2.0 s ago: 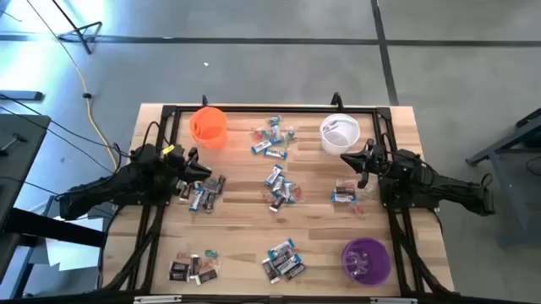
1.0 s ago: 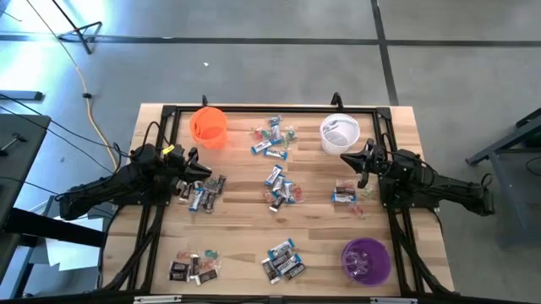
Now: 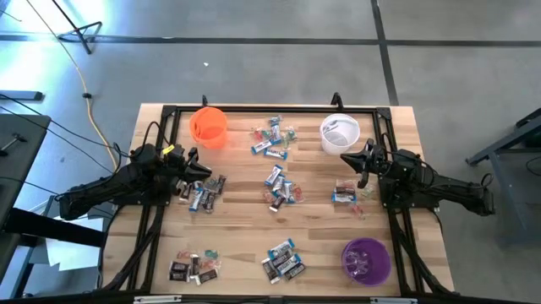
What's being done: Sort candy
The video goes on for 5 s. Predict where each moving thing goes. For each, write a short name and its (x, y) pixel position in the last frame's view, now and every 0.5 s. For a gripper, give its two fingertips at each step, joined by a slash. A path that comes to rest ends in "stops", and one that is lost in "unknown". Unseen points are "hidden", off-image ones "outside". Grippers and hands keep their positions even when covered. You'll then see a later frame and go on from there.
robot's left gripper: (211, 174)/(210, 176) (211, 174)/(210, 176) (211, 174)/(210, 176) (211, 174)/(210, 176) (211, 174)/(210, 176) (212, 171)/(211, 173) (212, 166)/(212, 168) (210, 162)/(209, 163) (194, 150)/(192, 151) (195, 141)/(194, 143) (200, 138)/(200, 139)

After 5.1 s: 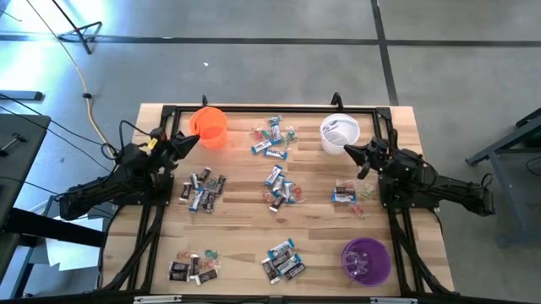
robot's left gripper: (200, 138)/(200, 139) (200, 136)/(199, 137) (176, 124)/(175, 125) (190, 112)/(190, 114) (200, 112)/(201, 114) (215, 128)/(217, 130) (204, 152)/(205, 155) (210, 163)/(211, 169) (215, 171)/(220, 177) (219, 171)/(225, 177) (216, 184)/(222, 189)
robot's right gripper: (344, 146)/(344, 146) (346, 144)/(346, 144) (356, 132)/(356, 131) (355, 123)/(356, 123) (365, 131)/(366, 131) (370, 136)/(370, 136) (372, 137)/(372, 136) stops

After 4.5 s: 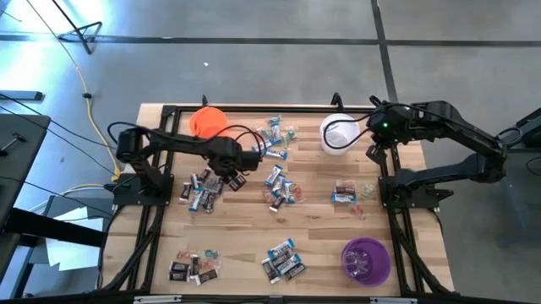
brown chocolate bar: (221, 184) hidden hidden hidden hidden hidden hidden hidden hidden (216, 133) (216, 133)
robot's left gripper: (219, 171)/(225, 177) (216, 184)/(222, 189) (216, 188)/(223, 193) (219, 189)/(219, 190) (229, 180)/(229, 180) (217, 133)/(217, 133) (208, 119)/(210, 120) (218, 138)/(223, 140) (201, 173)/(206, 176) stops

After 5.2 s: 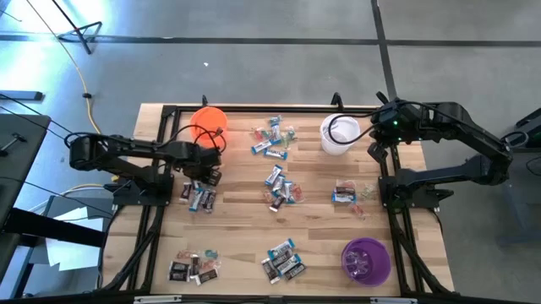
robot's left gripper: (200, 178)/(207, 181) (199, 177)/(205, 179) (207, 176)/(207, 176) (221, 148)/(221, 148) (206, 114)/(206, 114) (200, 110)/(204, 111) (206, 120)/(212, 122) (198, 159)/(204, 161) (204, 173)/(209, 177) (208, 178)/(213, 182) (204, 181)/(209, 185)

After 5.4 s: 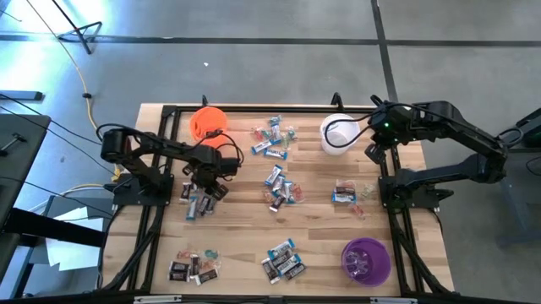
green candy in clear wrapper: hidden hidden hidden hidden hidden (270, 103) (267, 94) (269, 91) (275, 97) hidden hidden
robot's left gripper: (202, 189)/(207, 193) (204, 188)/(205, 189) (222, 179)/(222, 179) (250, 152)/(250, 152) (265, 120)/(265, 120) (272, 104)/(272, 104) (271, 96)/(271, 96) (274, 95)/(274, 95) (287, 103)/(287, 103) stops
robot's right gripper: (371, 139)/(372, 138) (370, 138)/(370, 137) (368, 137)/(368, 137) (350, 125)/(351, 125) (327, 116)/(329, 113) (295, 97)/(298, 94) (278, 101)/(281, 97) (277, 100)/(280, 96) (276, 103)/(279, 98) (278, 101)/(281, 96) (283, 99)/(286, 94)

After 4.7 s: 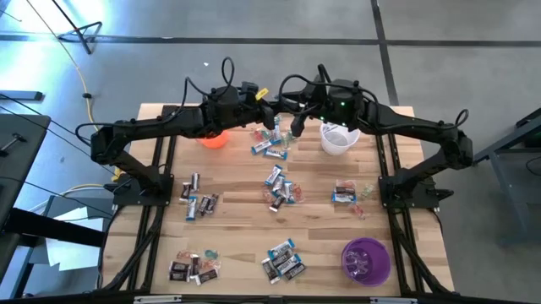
green candy in clear wrapper: hidden hidden (285, 101) (284, 98) hidden hidden hidden hidden (298, 93) hidden hidden
robot's right gripper: (280, 101)/(283, 96) (287, 97)/(290, 92) (288, 99)/(291, 94) (286, 99)/(289, 94) (281, 100)/(284, 95) (279, 99)/(281, 96) (281, 97)/(281, 96) (282, 96)/(282, 96) (315, 100)/(315, 100) (346, 112)/(346, 112) (347, 107)/(349, 106)

